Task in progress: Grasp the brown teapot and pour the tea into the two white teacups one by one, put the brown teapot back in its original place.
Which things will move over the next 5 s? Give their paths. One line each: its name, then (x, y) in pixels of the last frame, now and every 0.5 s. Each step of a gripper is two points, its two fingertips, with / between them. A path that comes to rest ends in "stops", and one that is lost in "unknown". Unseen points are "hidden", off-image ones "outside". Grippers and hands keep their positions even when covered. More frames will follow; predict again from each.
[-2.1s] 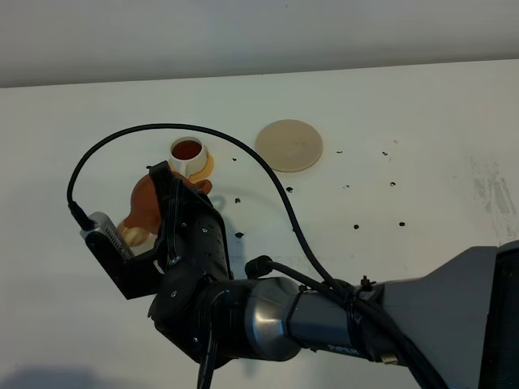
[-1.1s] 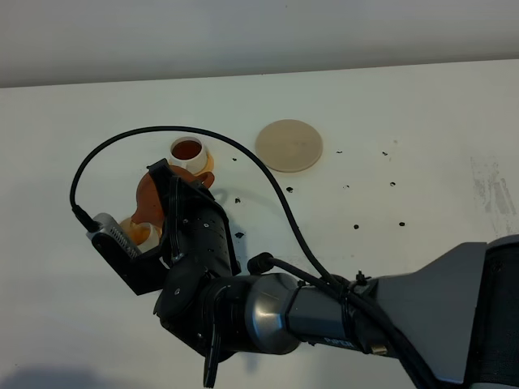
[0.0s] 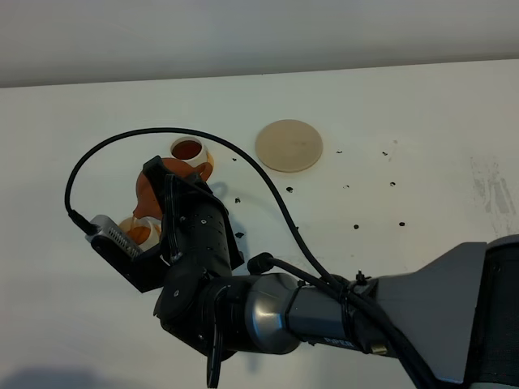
brown teapot: (168, 187) (170, 184) (171, 181) (173, 179) (172, 177) (172, 176) (172, 181) (174, 190) (176, 200) (194, 190) (233, 140)
black robot gripper: (191, 178)/(196, 171) (193, 175)/(197, 168) (194, 172)/(199, 166) (194, 170)/(199, 163) (194, 167)/(199, 161) (194, 166)/(198, 160) (195, 172)/(200, 165) (199, 185)/(204, 178) (203, 198)/(208, 190) (216, 200)/(224, 193) (250, 156)/(259, 149)

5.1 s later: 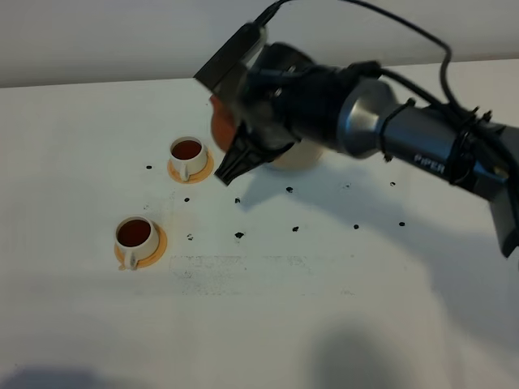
brown teapot: (242, 127) (225, 175) (211, 209) (238, 180) (264, 151) (286, 128) (292, 136) stops
black robot gripper: (258, 144)/(268, 137) (242, 193)/(251, 186) (226, 229)/(236, 223) (252, 200)/(262, 193) (279, 170)/(288, 164) (299, 146)/(309, 141) (304, 155)/(314, 149) (301, 152)/(313, 149) (346, 135)/(362, 144) (378, 123)/(397, 141) outside

